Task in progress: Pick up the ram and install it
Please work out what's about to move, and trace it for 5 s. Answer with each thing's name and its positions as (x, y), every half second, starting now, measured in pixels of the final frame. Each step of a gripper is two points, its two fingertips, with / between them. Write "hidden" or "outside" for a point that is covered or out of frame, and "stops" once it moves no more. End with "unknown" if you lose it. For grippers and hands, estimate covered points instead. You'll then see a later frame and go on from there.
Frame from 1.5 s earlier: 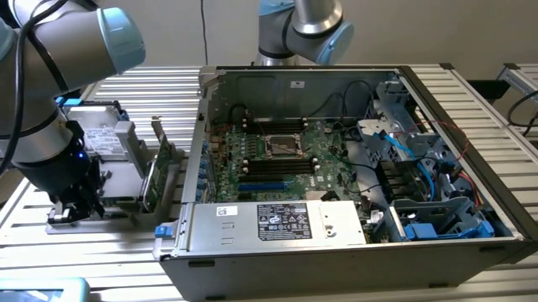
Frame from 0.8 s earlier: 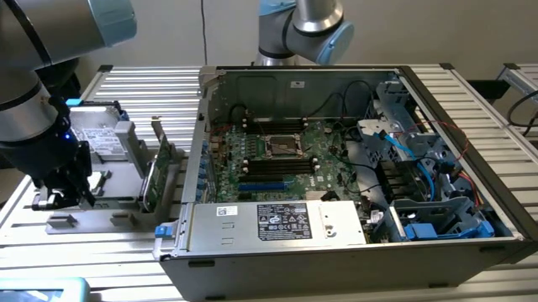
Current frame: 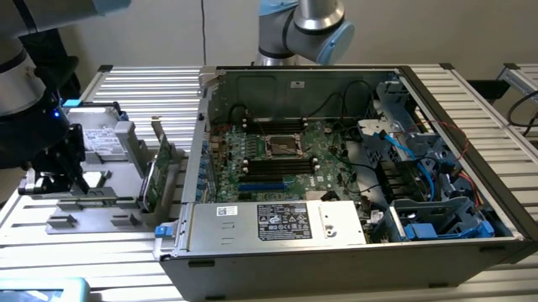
green RAM stick: (71, 193) (73, 184) (75, 175) (84, 167) (95, 159) (106, 152) (117, 144) (134, 143) (152, 143) (169, 142) (187, 141)
gripper: (81, 192)/(80, 194) (82, 183)/(82, 185) (87, 174)/(86, 175) (94, 163)/(93, 165) (103, 153)/(102, 154) (114, 143)/(114, 145) (132, 142)/(131, 143) (150, 141)/(149, 143) (167, 140)/(167, 142) (185, 140)/(184, 141) (202, 139)/(202, 141)

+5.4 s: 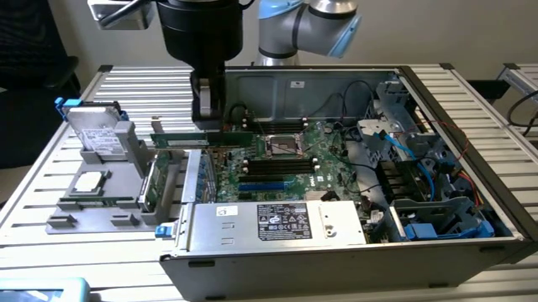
green RAM stick: (202, 140) (216, 137) (231, 134) (246, 132) (260, 129) (273, 124) (279, 120) (281, 118) stops
gripper: (216, 138)/(216, 139) (233, 134)/(233, 136) (249, 131)/(249, 132) (265, 128)/(265, 130) (278, 126)/(278, 128) (285, 121)/(285, 123) (290, 117)/(291, 119) (293, 116)/(293, 117) stops

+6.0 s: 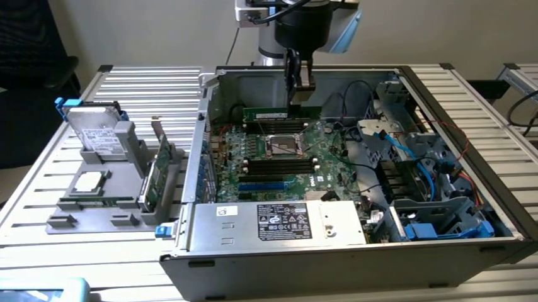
green RAM stick: (282, 114) (282, 114) (282, 115) (282, 117) (282, 120) (281, 121) (281, 122) stops
gripper: (293, 112)/(293, 113) (292, 112)/(293, 113) (292, 113)/(292, 114) (292, 115)/(292, 116) (291, 118)/(292, 119) (291, 122)/(291, 123) stops

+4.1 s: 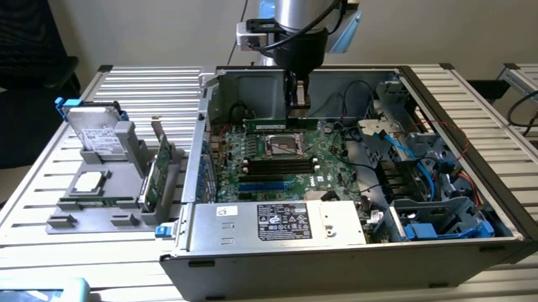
green RAM stick: (281, 125) (281, 126) (281, 127) (281, 129) (281, 132) (281, 135) (281, 138) (281, 141) (281, 143) (281, 146) (281, 148)
gripper: (291, 124)/(291, 125) (291, 124)/(291, 125) (291, 125)/(291, 126) (291, 126)/(291, 127) (290, 130)/(290, 131) (290, 133)/(290, 134) (290, 137)/(290, 138) (290, 139)/(290, 141) (290, 142)/(290, 143) (290, 144)/(290, 145) (290, 147)/(290, 148)

